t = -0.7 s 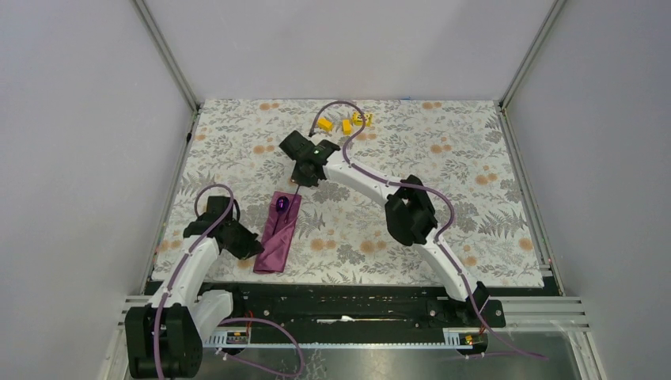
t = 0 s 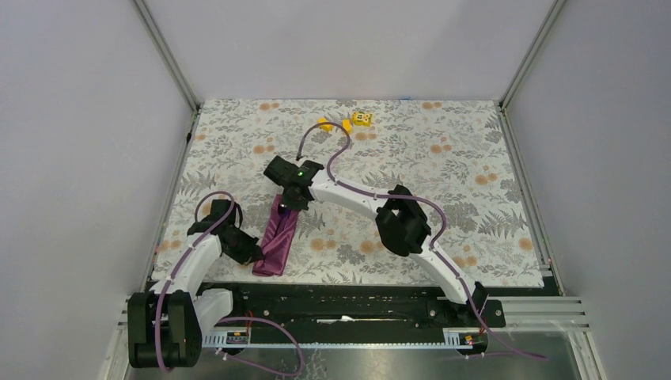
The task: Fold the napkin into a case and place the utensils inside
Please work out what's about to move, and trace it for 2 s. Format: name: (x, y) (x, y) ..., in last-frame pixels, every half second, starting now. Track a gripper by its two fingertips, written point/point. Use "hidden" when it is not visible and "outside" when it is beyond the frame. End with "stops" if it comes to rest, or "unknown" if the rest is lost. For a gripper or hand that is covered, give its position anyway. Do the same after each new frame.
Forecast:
robot's left gripper: (262, 257)/(262, 257) (262, 256)/(262, 256) (261, 257)/(262, 255) (251, 244)/(259, 231) (255, 170)/(273, 165)
robot's right gripper: (292, 208)/(292, 208) (291, 221)/(291, 221) (289, 229)/(290, 229) (280, 209)/(300, 211) (393, 163)/(429, 155)

